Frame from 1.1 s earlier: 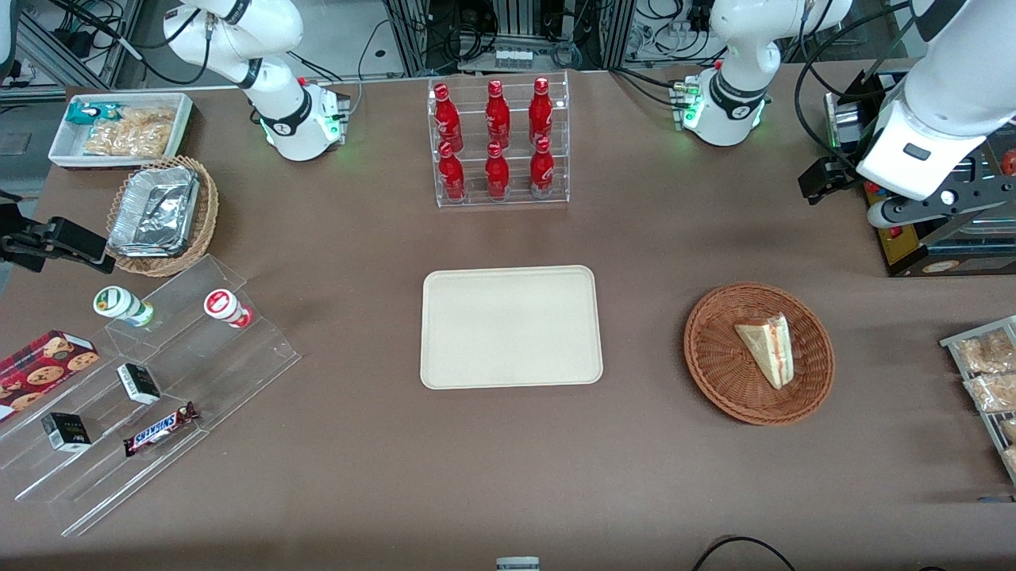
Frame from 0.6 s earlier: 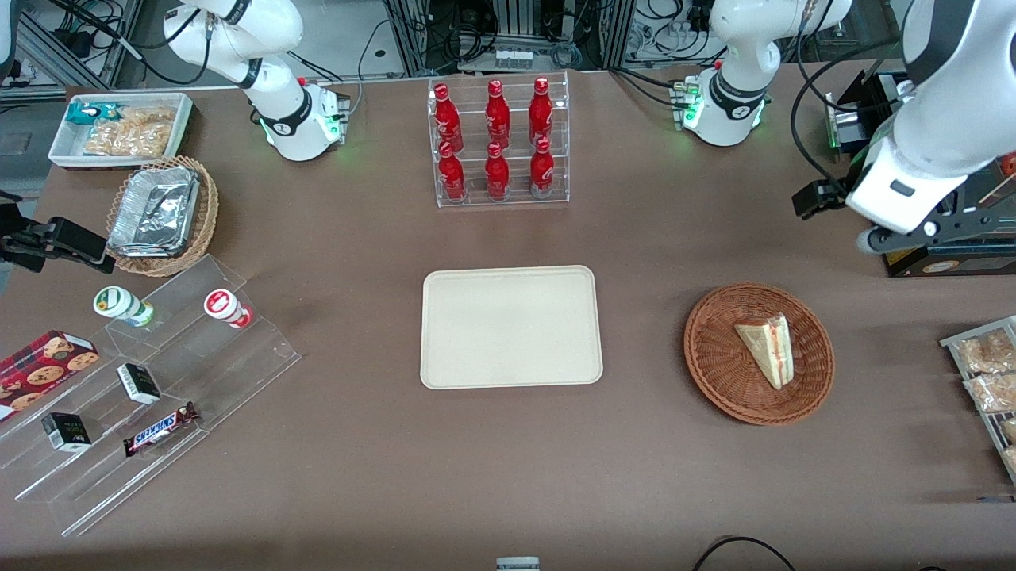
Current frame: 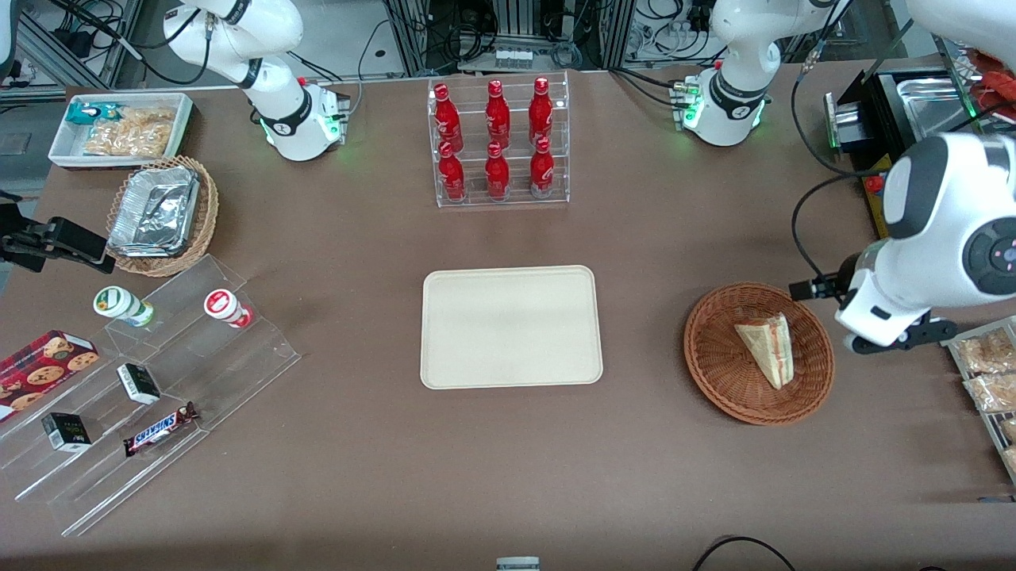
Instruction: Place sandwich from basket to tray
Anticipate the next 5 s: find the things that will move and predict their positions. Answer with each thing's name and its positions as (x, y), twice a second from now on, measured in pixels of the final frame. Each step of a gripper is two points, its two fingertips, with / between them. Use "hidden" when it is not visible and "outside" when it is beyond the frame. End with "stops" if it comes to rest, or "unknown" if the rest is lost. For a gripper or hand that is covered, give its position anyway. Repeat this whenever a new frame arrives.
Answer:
wrapped triangular sandwich: (768, 349) (768, 349) (768, 349) (768, 349) (748, 347) (649, 340) (550, 333) (524, 349) (520, 355) (519, 347) (519, 339)
gripper: (799, 291)/(855, 279) (769, 326)/(813, 309) (750, 341)/(789, 319) (752, 342)/(785, 322) (761, 337)/(770, 332) (679, 325)/(688, 323) (543, 289)/(550, 289) (519, 318)/(526, 316) (510, 324)/(530, 321) (539, 331)/(586, 317) (682, 301)/(738, 290)

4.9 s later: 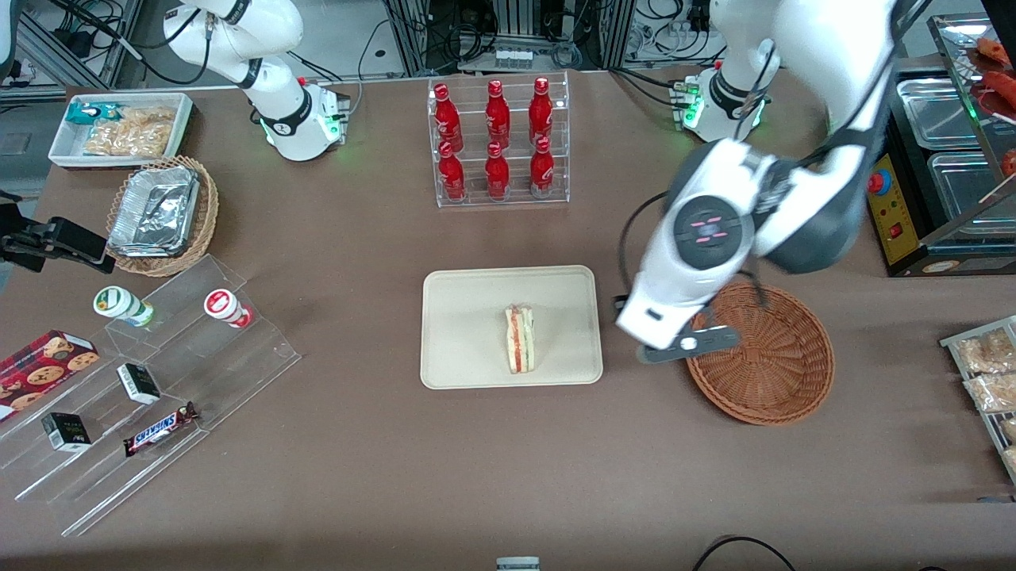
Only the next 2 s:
gripper: (631, 317)/(685, 305) (783, 261)/(844, 251) (811, 214)/(877, 202) stops

